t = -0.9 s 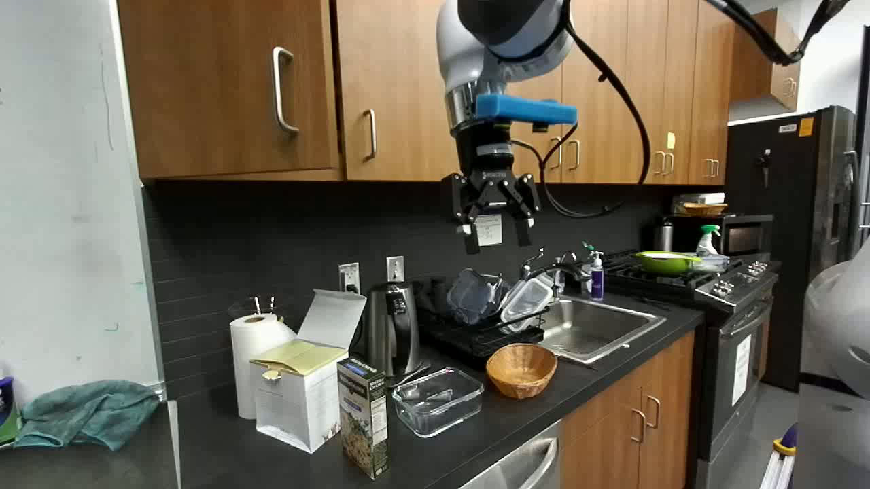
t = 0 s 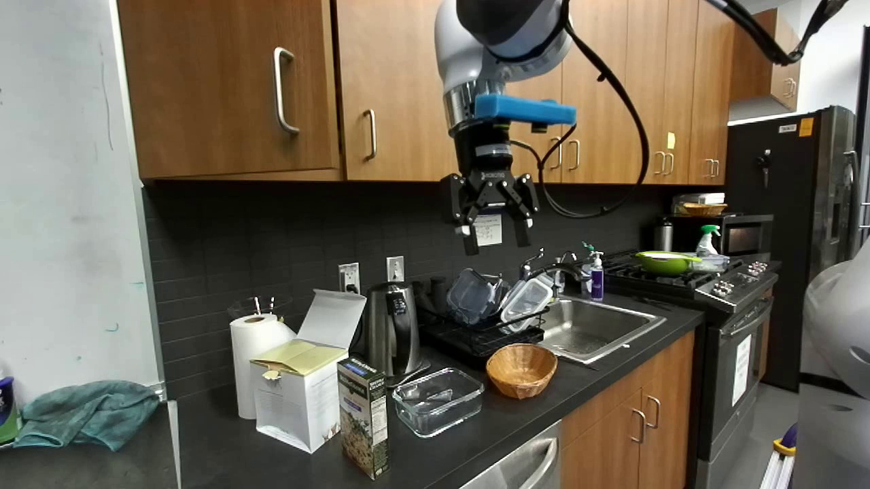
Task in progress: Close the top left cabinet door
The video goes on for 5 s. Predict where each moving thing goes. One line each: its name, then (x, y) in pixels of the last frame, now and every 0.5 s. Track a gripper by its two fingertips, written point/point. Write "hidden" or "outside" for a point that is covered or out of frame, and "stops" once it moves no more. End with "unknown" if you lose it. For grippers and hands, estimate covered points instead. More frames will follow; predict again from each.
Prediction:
robot gripper: (472, 254)/(523, 246) (452, 254)/(503, 243) (433, 255)/(482, 240) (414, 255)/(461, 238) (403, 257)/(449, 238) (396, 255)/(437, 237) (396, 247)/(432, 234) (399, 240)/(433, 230) (398, 236)/(432, 225) (386, 230)/(421, 219) (381, 226)/(419, 214)

